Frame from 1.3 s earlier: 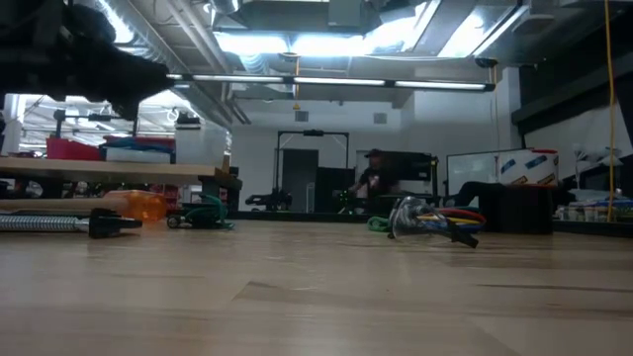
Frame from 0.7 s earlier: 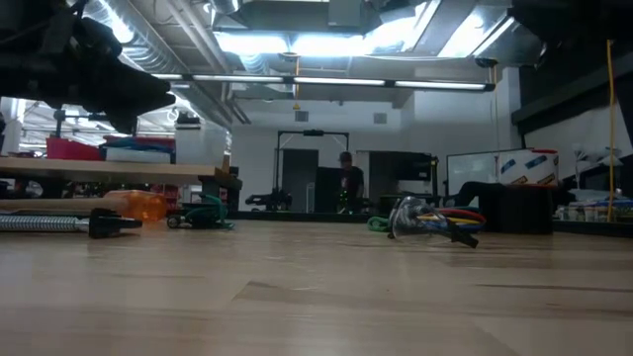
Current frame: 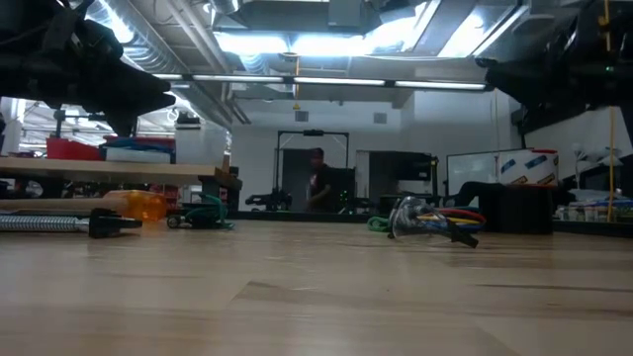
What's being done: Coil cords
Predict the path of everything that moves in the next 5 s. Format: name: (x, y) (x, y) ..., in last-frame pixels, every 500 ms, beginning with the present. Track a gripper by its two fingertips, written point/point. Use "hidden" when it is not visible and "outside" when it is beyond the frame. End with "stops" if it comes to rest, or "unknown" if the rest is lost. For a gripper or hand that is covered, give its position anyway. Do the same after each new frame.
robot's right gripper: (485, 75)/(483, 82) (483, 94)/(482, 95) (488, 115)/(487, 117) (488, 88)/(488, 90) (489, 89)/(488, 90) (495, 72)/(494, 73) (494, 82)/(493, 83) (494, 90)/(493, 91) stops

